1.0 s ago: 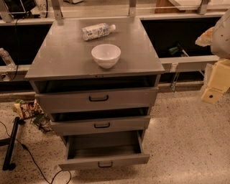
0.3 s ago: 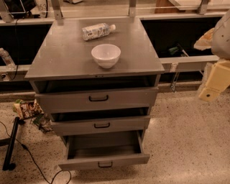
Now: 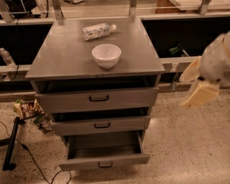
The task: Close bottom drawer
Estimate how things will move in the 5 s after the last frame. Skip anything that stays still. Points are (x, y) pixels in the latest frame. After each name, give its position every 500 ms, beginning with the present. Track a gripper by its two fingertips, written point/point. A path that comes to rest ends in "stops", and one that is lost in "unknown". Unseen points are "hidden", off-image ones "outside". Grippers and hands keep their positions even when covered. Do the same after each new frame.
robot gripper with yellow fingers: (180, 80)/(183, 105) (162, 116)/(164, 124) (149, 132)/(151, 137) (151, 142)/(151, 147) (150, 157)/(151, 161) (144, 162)/(145, 164) (141, 166)/(142, 169) (139, 168)/(139, 171) (134, 172)/(134, 175) (129, 169)/(130, 171) (127, 163)/(128, 166)

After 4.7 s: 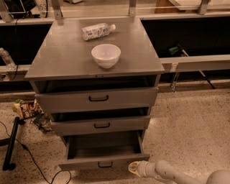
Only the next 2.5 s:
grey bottom drawer with black handle: (104, 152) (104, 150) (104, 148) (103, 145) (103, 142) (103, 141)
robot gripper with yellow fingers: (128, 167)/(129, 170) (127, 161)/(128, 164) (125, 156)/(125, 158) (123, 151)/(124, 153) (122, 146)/(123, 149) (122, 144)/(123, 146)

